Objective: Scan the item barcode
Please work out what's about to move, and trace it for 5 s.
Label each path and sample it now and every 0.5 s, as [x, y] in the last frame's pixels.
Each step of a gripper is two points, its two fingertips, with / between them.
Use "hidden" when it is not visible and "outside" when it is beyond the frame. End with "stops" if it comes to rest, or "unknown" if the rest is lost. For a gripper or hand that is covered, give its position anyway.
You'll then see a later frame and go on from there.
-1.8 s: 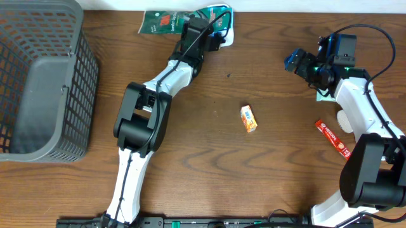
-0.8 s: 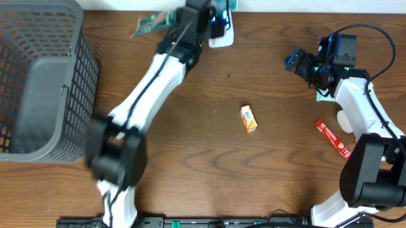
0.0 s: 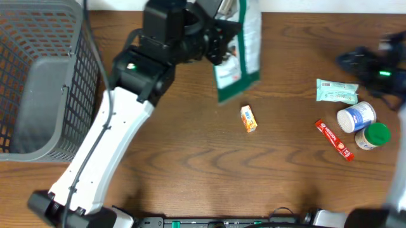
green 3M glove package: [239, 48] [290, 96] [296, 115] [301, 124] [304, 129] [304, 129] [304, 129] [305, 127] [308, 125] stops
red Nescafe stick sachet: [334, 140] [334, 140] [334, 140] [336, 140] [338, 140] [338, 140] hidden hidden [343, 137] hidden hidden
robot's left gripper: [241, 26]/[242, 27] [292, 93]/[293, 93] [300, 110]/[301, 110] [300, 108]/[322, 117] [280, 74]/[298, 85] [190, 59]/[194, 60] [135, 62]/[159, 63] [132, 62]/[162, 63] stops
robot's right gripper: [341, 58]/[359, 74] [365, 74]/[386, 94] [363, 76]/[384, 96] [361, 77]/[384, 98] [358, 79]/[380, 98] [310, 101]/[310, 101] [283, 119]/[283, 119] [281, 133]/[281, 133] [297, 127]/[297, 127] [280, 95]/[286, 96] [236, 115]/[264, 107]

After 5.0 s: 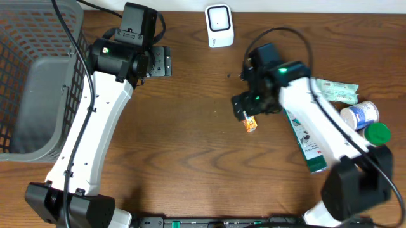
small orange tissue pack: [249, 118] [249, 118] [249, 118] [249, 119] [242, 108] [250, 79] [245, 67] [241, 63] [241, 62] [234, 62] [220, 56]
robot's left gripper: [132, 62]/[162, 63] [132, 62]/[162, 63] [132, 62]/[162, 63] [132, 62]/[162, 63] [131, 63]/[163, 64] [179, 47]/[199, 52] [217, 53]/[230, 65] [227, 57]/[244, 71] [231, 58]/[241, 67] [236, 63]/[239, 65] [235, 65]/[237, 66]
robot's right gripper: [236, 115]/[264, 107] [240, 121]/[255, 116] [245, 120]/[251, 118] [245, 120]/[251, 118] [243, 109]/[244, 109] [256, 81]/[256, 81] [250, 66]/[250, 66] [249, 65]/[249, 65] [247, 66]/[247, 65] [245, 68]/[243, 61] [251, 71]/[251, 51]

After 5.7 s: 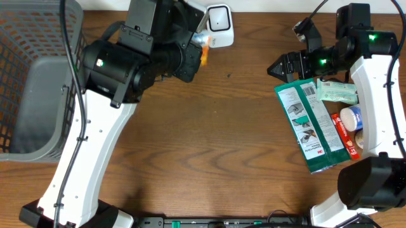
small orange tissue pack: [199, 49] hidden hidden hidden hidden hidden hidden [255, 70] [298, 97] [327, 126] [327, 126]
robot's left gripper: [192, 49]/[195, 50] [203, 11]/[205, 13] [212, 18]/[213, 20] [211, 19]/[211, 21] [211, 19]/[211, 21] [210, 17]/[211, 19] [231, 45]/[233, 47] [245, 67]/[247, 68] [308, 97]/[314, 100] [310, 107]/[327, 123] [250, 68]/[275, 80]
robot's right gripper: [270, 71]/[293, 66] [277, 73]/[303, 68] [277, 73]/[304, 68] [277, 73]/[304, 68] [277, 73]/[304, 68] [277, 73]/[304, 68] [277, 73]/[304, 68] [287, 73]/[315, 72] [342, 65]/[371, 78] [341, 68]/[369, 81] [341, 69]/[370, 82]

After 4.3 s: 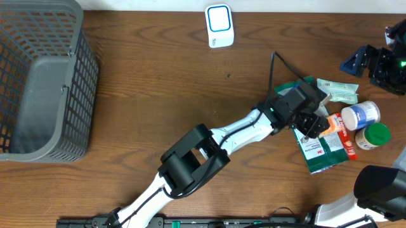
robot's left gripper: [311, 111]/[329, 125] [286, 83]/[308, 97] [200, 60]/[225, 68] [150, 61]/[176, 63] [146, 61]/[172, 62] stops
robot's right gripper: [341, 67]/[370, 80] [341, 69]/[370, 82] [341, 69]/[370, 82] [341, 69]/[370, 82] [341, 69]/[370, 82] [327, 69]/[358, 78] [291, 91]/[330, 80] [311, 95]/[359, 80] [314, 119]/[363, 105] [301, 126]/[346, 114] [306, 134]/[357, 127]

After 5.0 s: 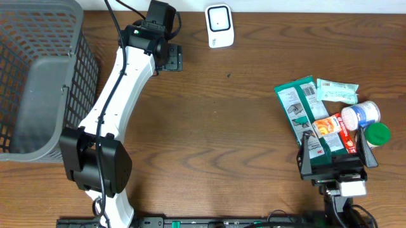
robot's left gripper: [146, 61]/[173, 62] [146, 61]/[172, 62] [146, 61]/[172, 62] [146, 61]/[172, 62] [146, 61]/[172, 62] [135, 53]/[165, 53] [70, 75]/[111, 69] [50, 137]/[93, 130] [59, 154]/[95, 141] [65, 148]/[96, 136] [55, 127]/[88, 122]
robot's right gripper: [306, 134]/[357, 127] [293, 126]/[331, 121] [293, 130]/[329, 128] stops

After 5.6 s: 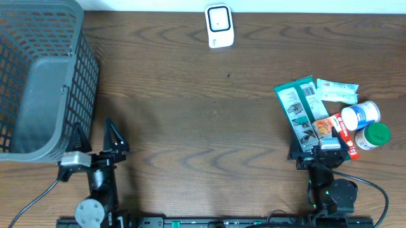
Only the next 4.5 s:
robot's left gripper: [81, 123]/[108, 118] [98, 134]/[122, 127] [102, 131]/[130, 129] stops

